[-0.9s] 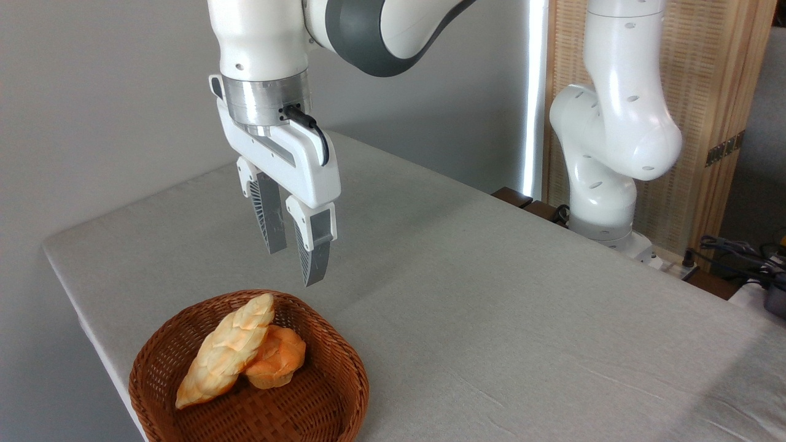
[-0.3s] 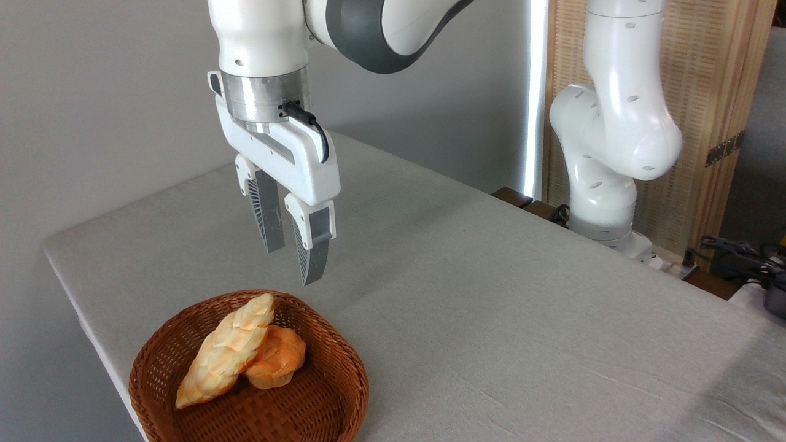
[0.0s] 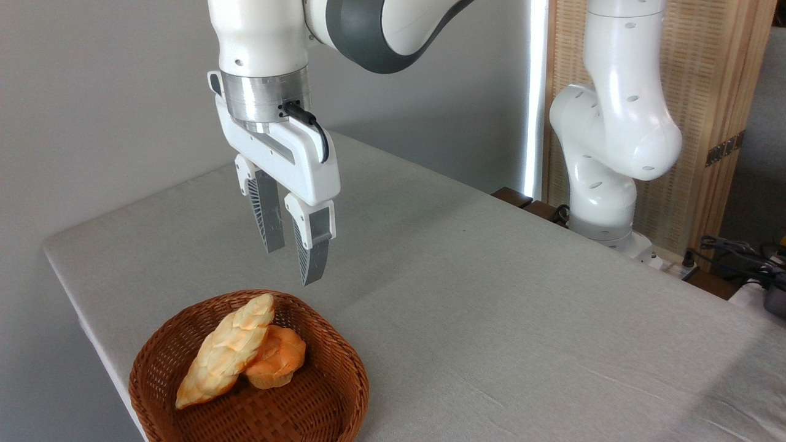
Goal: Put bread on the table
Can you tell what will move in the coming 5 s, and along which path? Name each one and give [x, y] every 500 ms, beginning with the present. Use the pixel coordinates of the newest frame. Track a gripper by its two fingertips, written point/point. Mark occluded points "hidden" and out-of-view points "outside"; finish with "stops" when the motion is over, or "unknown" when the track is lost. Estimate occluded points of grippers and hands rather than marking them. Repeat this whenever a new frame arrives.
long braided bread loaf: [226, 350] [226, 350] [226, 350] [226, 350] [226, 350] [226, 350] [226, 351] [223, 334] [276, 282] [342, 254] [368, 264]
white gripper with gray fingers: [275, 249]/[312, 282] [259, 253]/[294, 288] [245, 279]/[277, 316] [231, 319]/[259, 359] [230, 331]/[253, 372] [224, 335]/[245, 374] [223, 339]/[238, 371] [220, 322]/[231, 346] [269, 268]/[285, 291] [331, 237]/[353, 260] [357, 247]/[380, 270]

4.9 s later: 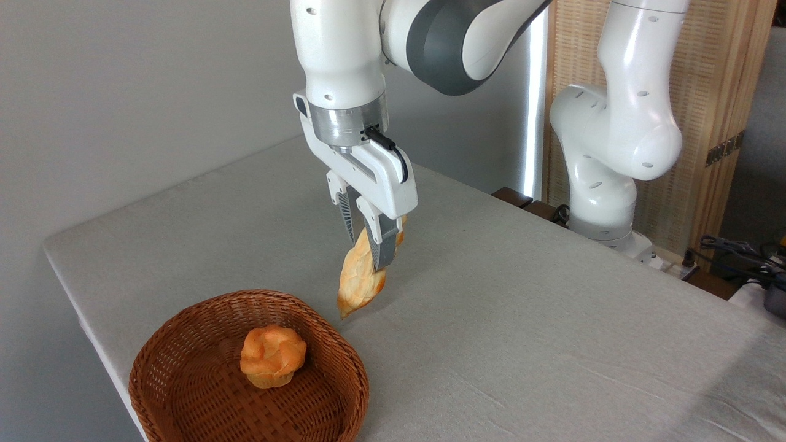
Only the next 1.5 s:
long braided bread loaf: [370, 263] [360, 270] [375, 257] [384, 249]
white gripper with gray fingers: [360, 246]/[382, 269] [348, 252]/[373, 276] [330, 252]/[362, 282] [319, 253]/[355, 286]

